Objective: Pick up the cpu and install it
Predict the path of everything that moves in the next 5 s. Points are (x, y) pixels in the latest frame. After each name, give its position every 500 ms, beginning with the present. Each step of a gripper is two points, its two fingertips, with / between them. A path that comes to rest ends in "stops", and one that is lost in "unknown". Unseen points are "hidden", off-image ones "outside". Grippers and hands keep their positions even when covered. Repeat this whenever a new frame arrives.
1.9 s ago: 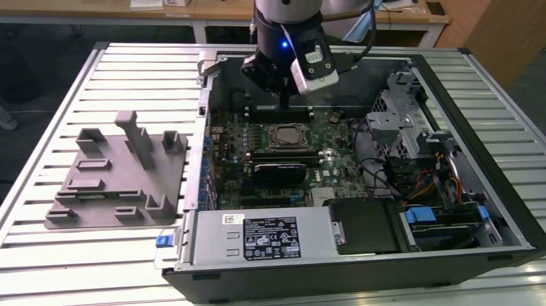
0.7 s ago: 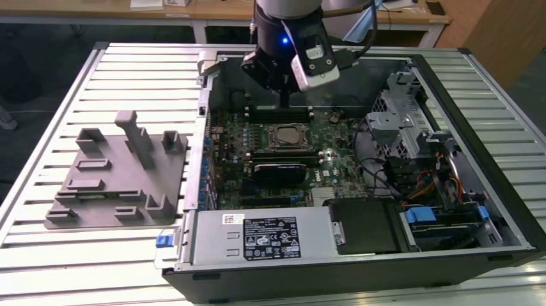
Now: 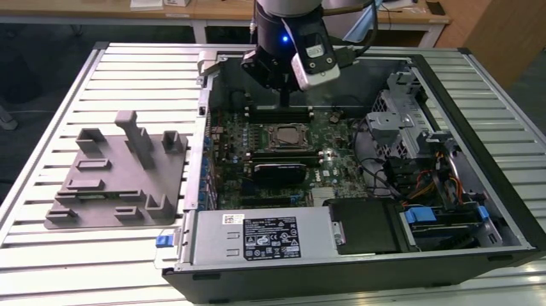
gripper: (285, 108)/(284, 108) (285, 108)/(284, 108) (284, 110)/(284, 110) (284, 113)/(284, 113) (283, 122)/(283, 122) (283, 124)/(283, 124) (283, 127)/(283, 126) (283, 128)/(282, 128) (283, 130)/(282, 130) stops

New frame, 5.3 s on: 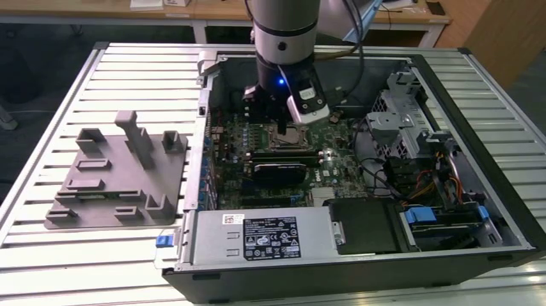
gripper: (282, 134)/(282, 134) (282, 136)/(282, 136) (282, 137)/(281, 137) (281, 135)/(281, 135) (281, 136)/(281, 136) (281, 139)/(281, 139) (281, 141)/(280, 141) (280, 142)/(280, 142) stops

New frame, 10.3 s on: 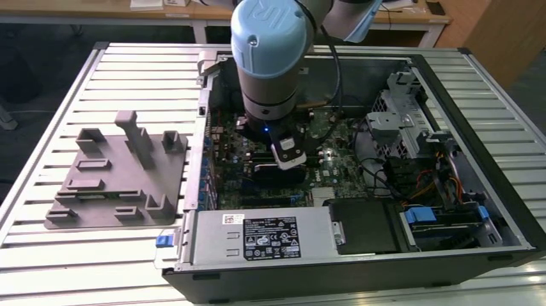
gripper: (271, 150)/(270, 150) (270, 149)/(270, 149) (270, 149)/(269, 149) (269, 149)/(269, 149) (269, 150)/(268, 150) (268, 150)/(268, 150) (268, 149)/(268, 149) (268, 146)/(268, 146) (268, 142)/(268, 142) stops

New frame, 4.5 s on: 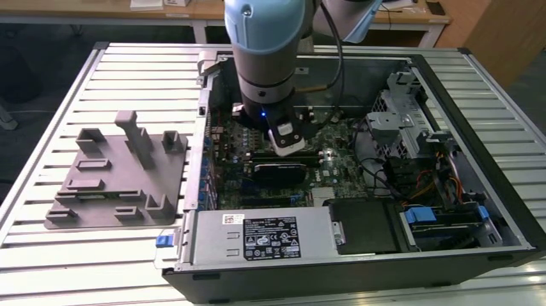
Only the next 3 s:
gripper: (269, 139)/(268, 139) (269, 142)/(269, 142) (272, 144)/(272, 144) (276, 146)/(276, 146) (279, 145)/(279, 145) (281, 143)/(280, 143) (283, 141)/(283, 141)

